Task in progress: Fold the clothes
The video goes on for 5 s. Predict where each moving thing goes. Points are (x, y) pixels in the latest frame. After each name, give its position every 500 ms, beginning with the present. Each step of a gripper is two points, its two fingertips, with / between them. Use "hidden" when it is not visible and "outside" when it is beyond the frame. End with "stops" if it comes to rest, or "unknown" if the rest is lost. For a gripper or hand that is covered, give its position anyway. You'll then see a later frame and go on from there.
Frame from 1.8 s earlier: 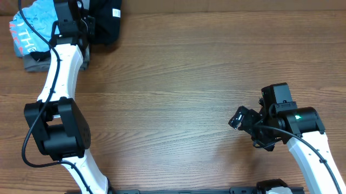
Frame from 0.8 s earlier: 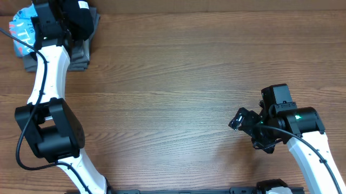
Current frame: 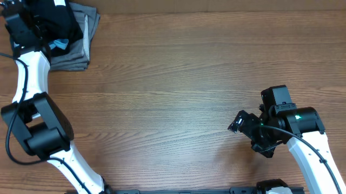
robot's left gripper: (20, 22)/(24, 20) (2, 36)/(30, 27) outside/(0, 7) (28, 15)/(28, 15) (41, 12)/(42, 12) (39, 2)/(42, 1) (54, 15)/(61, 13) (46, 2)/outside outside (59, 52)/(91, 50) (70, 95)/(104, 96)
robot's right gripper: (229, 130)/(252, 147) (229, 133)/(252, 151) (228, 128)/(251, 147) (228, 128)/(250, 147) (228, 128)/(250, 147) (228, 128)/(249, 147) (228, 127)/(249, 146) (228, 127)/(249, 146) (228, 111)/(252, 125) (236, 121)/(262, 130) (234, 109)/(257, 115)

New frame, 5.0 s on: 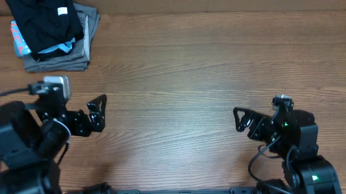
robot's left gripper: (70, 95)/(104, 96) (79, 94)/(107, 92) (79, 98)/(106, 93) (57, 87)/(91, 84) (61, 87)/(92, 83) (65, 87)/(94, 82) (71, 89)/(97, 83) (74, 91)/(99, 85) stops
robot's right gripper: (234, 109)/(257, 115) (234, 89)/(257, 96) (240, 86)/(265, 92) (255, 90)/(282, 95) (255, 90)/(283, 95) (255, 102)/(282, 109) (252, 107)/(278, 111) (248, 108)/(274, 107) stops

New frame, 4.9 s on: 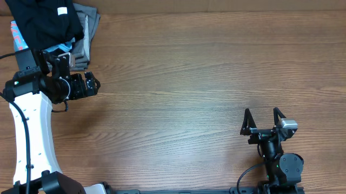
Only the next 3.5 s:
robot's left gripper: (74, 92)/(99, 85) (80, 93)/(106, 88) (102, 117)/(128, 119) (105, 117)/(131, 121) (100, 112)/(128, 117) stops

